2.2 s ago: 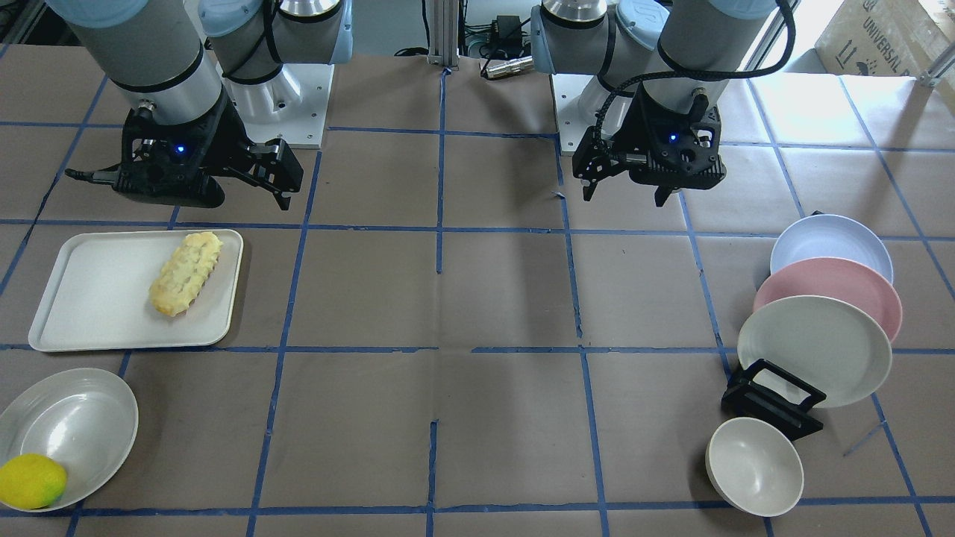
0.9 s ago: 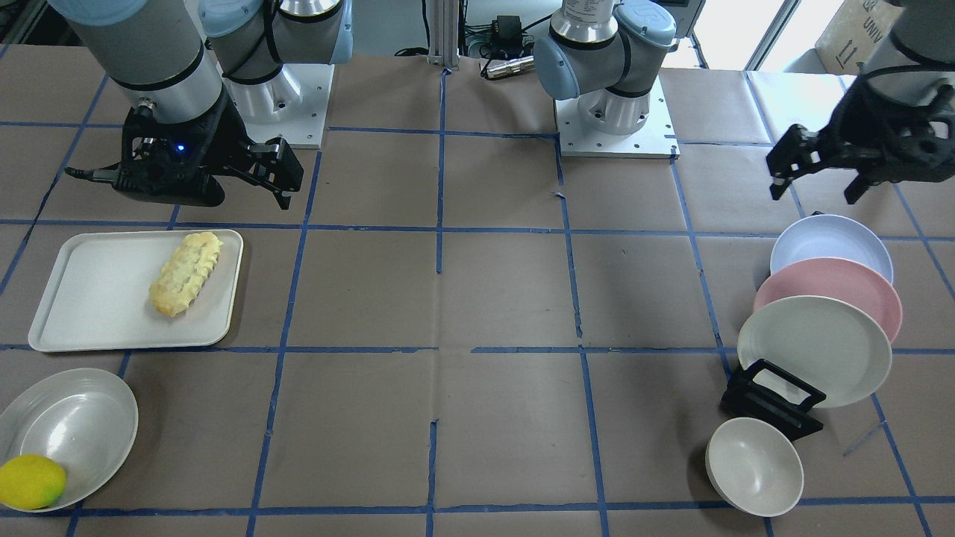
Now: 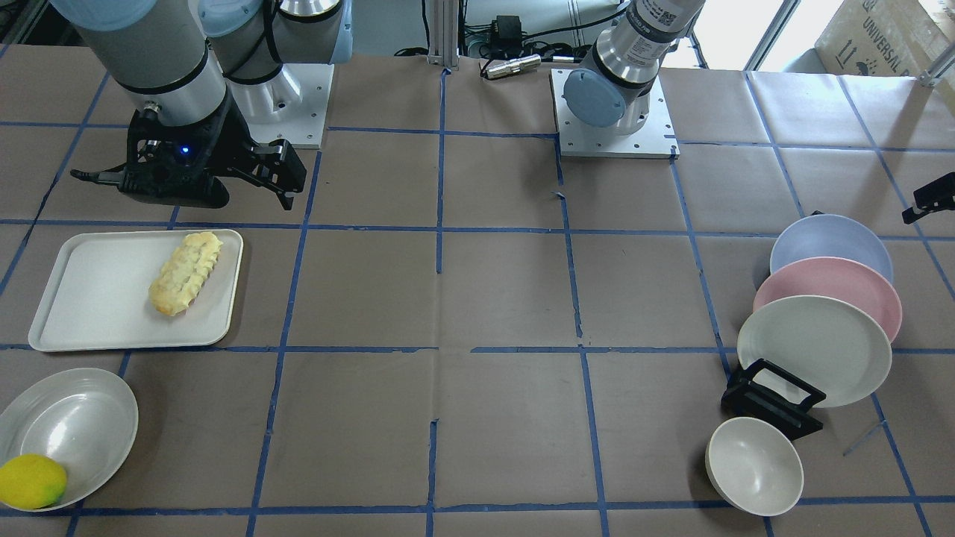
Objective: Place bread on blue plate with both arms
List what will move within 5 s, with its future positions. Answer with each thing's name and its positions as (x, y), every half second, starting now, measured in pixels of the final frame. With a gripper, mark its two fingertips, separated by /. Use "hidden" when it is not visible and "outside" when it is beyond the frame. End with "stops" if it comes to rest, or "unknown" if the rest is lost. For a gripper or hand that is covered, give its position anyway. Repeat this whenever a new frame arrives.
blue plate: (831, 261) (831, 261) (831, 261) (831, 261) (831, 261) (833, 259) (852, 222) (849, 188) (739, 239) (629, 290) (536, 319)
robot's left gripper: outside/(907, 218) (932, 267)/(887, 260) (907, 285)/(868, 279) (895, 285)/(865, 281) (883, 282)/(868, 280) (884, 276)/(882, 276) (919, 230)/(917, 230) (941, 164)/(939, 164) (847, 205)/(845, 205) (672, 298)/(670, 298) (533, 331)/(530, 332)

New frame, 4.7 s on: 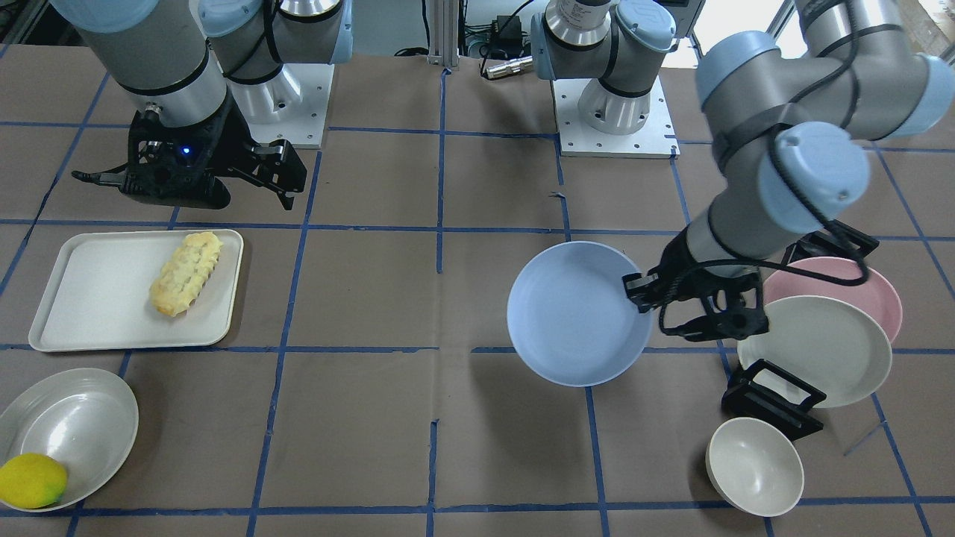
blue plate: (579, 313) (500, 324) (430, 334) stops
long yellow bread: (185, 273) (185, 273) (185, 273) (185, 273) (185, 273) (185, 273) (185, 273) (184, 273) (180, 271) (177, 269) (219, 269)
robot's left gripper: (600, 316)/(597, 316) (502, 338)/(499, 338) (493, 334)/(480, 335) (573, 313)/(520, 317) (654, 265)/(591, 272) (666, 220)/(601, 226) (652, 184)/(586, 187) (645, 182)/(581, 184) stops
robot's right gripper: (288, 204)/(217, 199) (288, 203)/(216, 199) (287, 203)/(215, 199) (277, 205)/(206, 199) (214, 213)/(146, 199) (193, 232)/(136, 212) (204, 243)/(155, 222) (214, 270)/(169, 251) (211, 272)/(185, 261) (182, 260)/(175, 257) (217, 255)/(210, 254)

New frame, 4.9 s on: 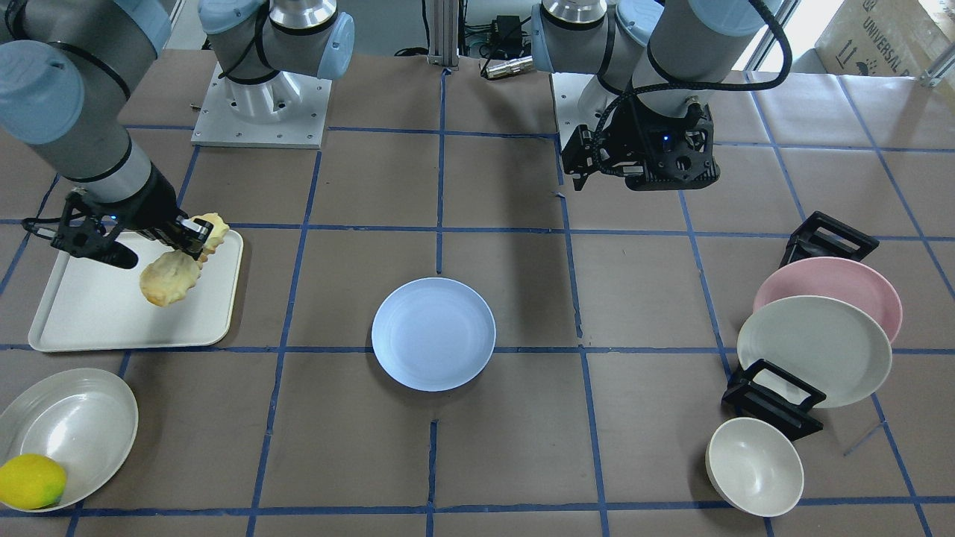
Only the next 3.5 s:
long yellow bread: (182, 261) (318, 290) (416, 310) (441, 312) stops
robot's right gripper: (191, 254)/(185, 252) (316, 269)/(309, 269) (423, 293)/(417, 293) (442, 296)/(435, 296) (445, 299)/(404, 299) (362, 265)/(294, 261) (271, 202)/(201, 196) (271, 194)/(201, 188)

